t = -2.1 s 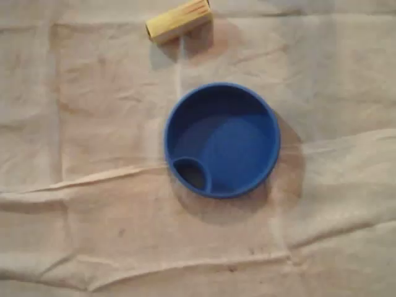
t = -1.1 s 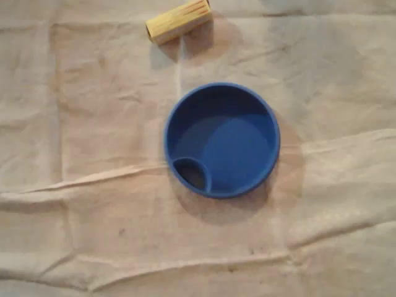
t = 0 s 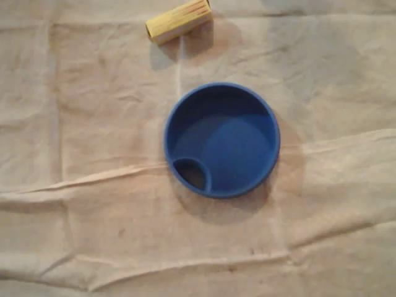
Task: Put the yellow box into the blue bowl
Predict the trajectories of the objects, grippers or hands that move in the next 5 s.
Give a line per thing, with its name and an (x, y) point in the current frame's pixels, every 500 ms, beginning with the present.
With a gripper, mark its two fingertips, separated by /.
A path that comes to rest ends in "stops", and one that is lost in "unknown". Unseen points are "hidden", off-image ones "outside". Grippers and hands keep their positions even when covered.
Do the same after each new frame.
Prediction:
black robot gripper: outside outside (301, 19)/(280, 11) (250, 19)/(237, 6) (186, 19)/(183, 1) (152, 19)/(146, 2) (134, 30)/(129, 7) (132, 29)/(128, 6) (129, 27)/(127, 3) (133, 32)/(131, 5) (139, 38)/(135, 8)

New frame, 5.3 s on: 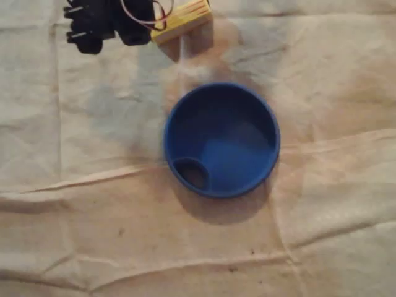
yellow box: (179, 22) (179, 22) (179, 22) (186, 31) (194, 23) (225, 37) (251, 80) (241, 113) (220, 126) (202, 131) (203, 129)
black robot gripper: (142, 41)/(138, 9) (149, 44)/(144, 11) (157, 51)/(152, 15) (162, 56)/(159, 27) (162, 41)/(160, 19) (187, 49)/(191, 28) (208, 80)/(219, 60) (198, 100)/(213, 81) (184, 103)/(205, 85) (173, 97)/(202, 82) (203, 70)/(220, 59)

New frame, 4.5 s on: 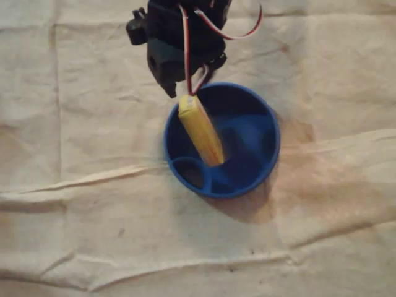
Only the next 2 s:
black robot gripper: (173, 97)/(202, 82) (203, 70)/(220, 59) (234, 43)/(238, 35) (258, 22)/(252, 16) outside

